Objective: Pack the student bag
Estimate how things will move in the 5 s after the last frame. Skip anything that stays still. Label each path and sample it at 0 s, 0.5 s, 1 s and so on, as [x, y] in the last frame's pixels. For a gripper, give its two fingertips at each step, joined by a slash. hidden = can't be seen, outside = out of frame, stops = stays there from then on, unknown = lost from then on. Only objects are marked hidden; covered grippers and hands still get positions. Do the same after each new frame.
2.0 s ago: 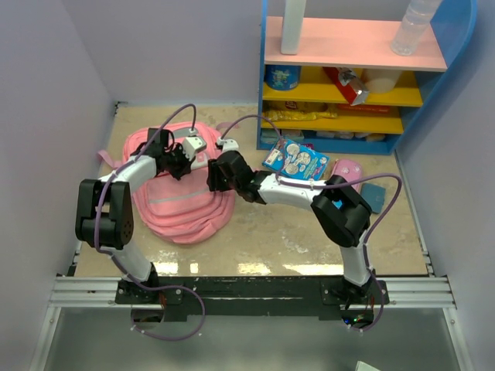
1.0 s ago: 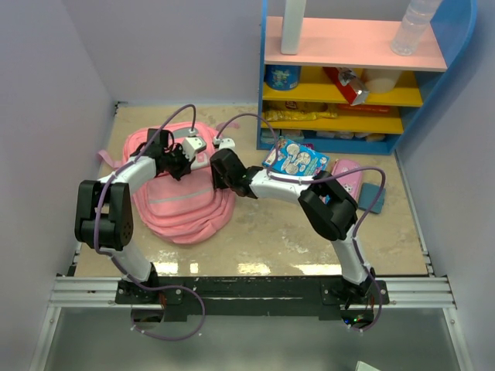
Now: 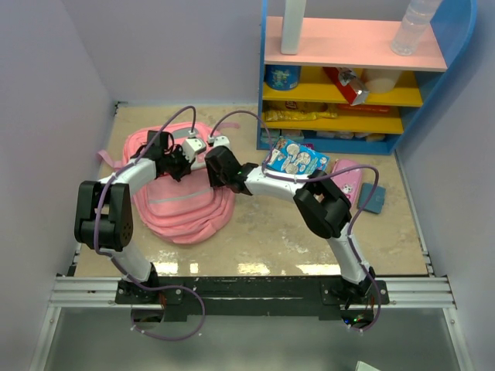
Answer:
robot's right gripper: [211, 178]/[220, 176] [220, 186]/[227, 184] [219, 182]/[226, 180] [212, 180]/[220, 177] [214, 181]/[222, 179] [221, 182]/[229, 180] [216, 182]/[224, 180] [218, 184]/[223, 182] [216, 185]/[224, 182] [215, 184]/[220, 182] [222, 187]/[224, 187]

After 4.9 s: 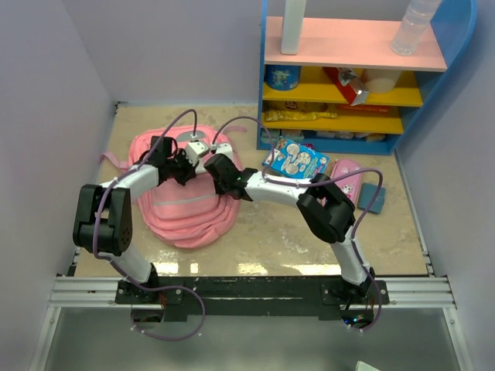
robot's left gripper: [195, 175]/[195, 175] [201, 179]/[201, 179] [198, 176]/[198, 176] [198, 176]/[198, 176] [198, 176]/[198, 176] [198, 176]/[198, 176] [198, 176]/[198, 176] [198, 177]/[198, 177] [194, 175]/[197, 176] [151, 165]/[156, 168] [148, 179]/[151, 181]
robot's right gripper: [220, 185]/[222, 185] [227, 192]/[229, 191] [239, 203]/[248, 199] [222, 197]/[229, 189] [221, 204]/[227, 196] [224, 201]/[228, 196] [226, 201]/[226, 201] [217, 218]/[217, 217] [204, 224]/[205, 223] [209, 220]/[210, 219] [220, 194]/[221, 193]

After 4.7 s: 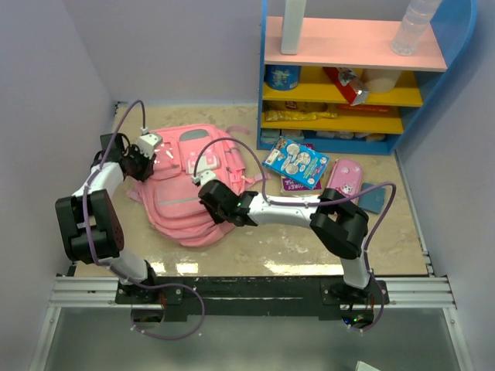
pink backpack: [191, 182] [190, 184] [188, 185] [188, 185] [183, 181] [181, 172] [180, 172] [182, 171] [184, 169] [189, 168] [193, 169]
robot's left gripper: [150, 170]/[153, 173] [150, 185]/[150, 185] [151, 187]/[151, 187] [157, 188]/[157, 188] [152, 197]/[155, 201] [165, 198]/[168, 204] [173, 197]/[175, 202] [164, 200]/[165, 206] [170, 197]/[171, 204] [178, 196]/[180, 202] [186, 197]/[187, 202]
robot's right gripper: [215, 211]/[216, 211] [220, 194]/[221, 194] [215, 209]/[216, 209] [209, 216]/[210, 215] [211, 206]/[212, 205] [214, 194]/[215, 194] [215, 195]/[215, 194] [215, 194]/[216, 194] [216, 193]/[217, 193] [206, 204]/[207, 204] [196, 212]/[197, 211]

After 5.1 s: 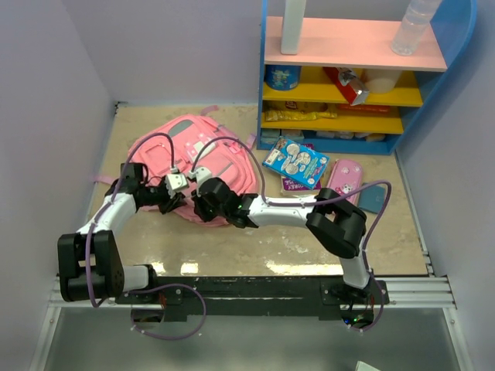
teal wallet: [372, 198] [372, 198] [372, 198] [372, 198] [373, 198] [373, 199] [372, 200] [376, 205] [375, 203] [328, 187] [284, 178]
robot's left gripper: [185, 197]/[187, 202] [172, 184]/[174, 189] [170, 182]/[172, 187] [169, 182]/[172, 187] [167, 175]/[169, 180] [167, 175]/[170, 180] [168, 177]/[171, 182] [169, 179]/[172, 185] [174, 179]/[177, 185] [189, 177]/[191, 184] [211, 184]/[214, 201]
robot's right gripper: [195, 212]/[196, 211] [226, 174]/[250, 168] [346, 148]/[368, 166] [375, 171]/[394, 189] [379, 185]/[397, 202] [373, 185]/[390, 202] [367, 187]/[385, 204] [374, 194]/[380, 199] [380, 186]/[380, 187] [334, 165]/[334, 165] [288, 159]/[288, 159]

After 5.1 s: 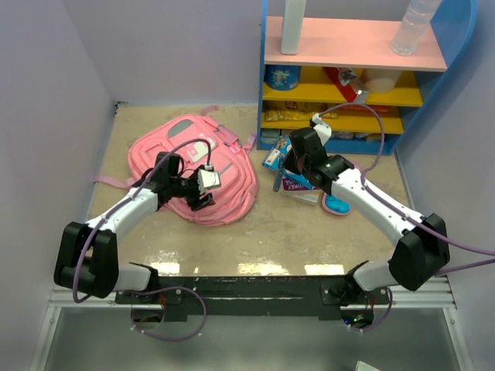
pink backpack: [196, 169] [193, 162] [189, 157] [189, 155] [189, 156] [188, 157] [188, 159] [189, 161] stops
teal wallet: [278, 177] [274, 172] [263, 168] [245, 162] [232, 157] [229, 164] [227, 169] [212, 172] [204, 175] [203, 177] hidden
robot's left gripper: [212, 185]/[215, 202] [208, 181]/[213, 194] [207, 183]/[207, 183] [205, 166]/[205, 166] [205, 165]/[205, 165] [205, 168]/[205, 168] [206, 167]/[206, 167] [209, 169]/[209, 169] [209, 168]/[209, 168] [211, 170]/[211, 170] [209, 165]/[217, 177]
robot's right gripper: [287, 159]/[287, 159] [283, 154]/[283, 154] [274, 156]/[274, 156] [254, 151]/[254, 151] [241, 144]/[241, 144] [240, 156]/[240, 156] [244, 171]/[244, 171] [225, 162]/[225, 162] [208, 167]/[222, 177] [233, 164]/[233, 164] [206, 198]/[219, 194]

